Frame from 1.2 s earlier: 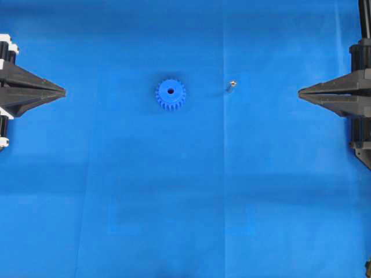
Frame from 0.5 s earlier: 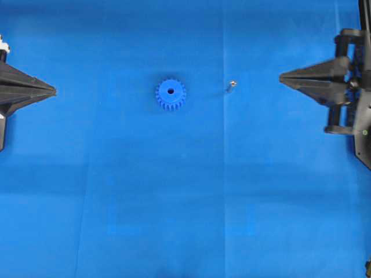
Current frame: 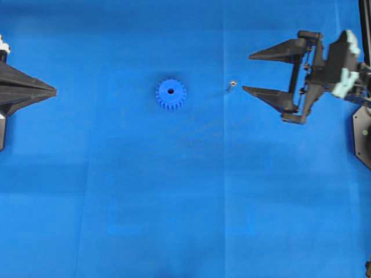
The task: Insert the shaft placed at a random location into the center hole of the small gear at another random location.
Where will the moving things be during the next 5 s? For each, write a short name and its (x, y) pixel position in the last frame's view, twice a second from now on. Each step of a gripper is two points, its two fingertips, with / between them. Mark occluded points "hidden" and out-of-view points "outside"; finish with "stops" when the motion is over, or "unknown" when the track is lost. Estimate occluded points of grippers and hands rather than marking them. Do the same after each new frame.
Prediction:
small metal shaft: (232, 86) (232, 86) (232, 86) (232, 86) (232, 84) (233, 79) (207, 80) (179, 81) (169, 84) (169, 88) (169, 90)
robot's right gripper: (243, 85)/(250, 56) (230, 91)/(239, 67) (224, 91)/(233, 71) (229, 82)/(230, 80) (229, 78)/(230, 76) (230, 74)/(231, 71) (209, 73)/(210, 70) (168, 80)/(169, 77) (162, 80)/(163, 77) (161, 86)/(162, 83) (162, 88)/(163, 85)

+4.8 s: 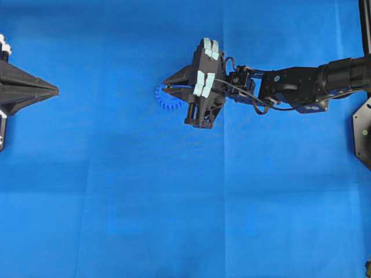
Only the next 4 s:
robot's right gripper: (161, 86)/(162, 83) (163, 91)/(164, 88) (163, 91)/(164, 88) (159, 104)/(168, 75) (159, 105)/(168, 73) (158, 92)/(168, 57) (172, 97)/(181, 61) (215, 107)/(222, 70) (221, 108)/(228, 71)

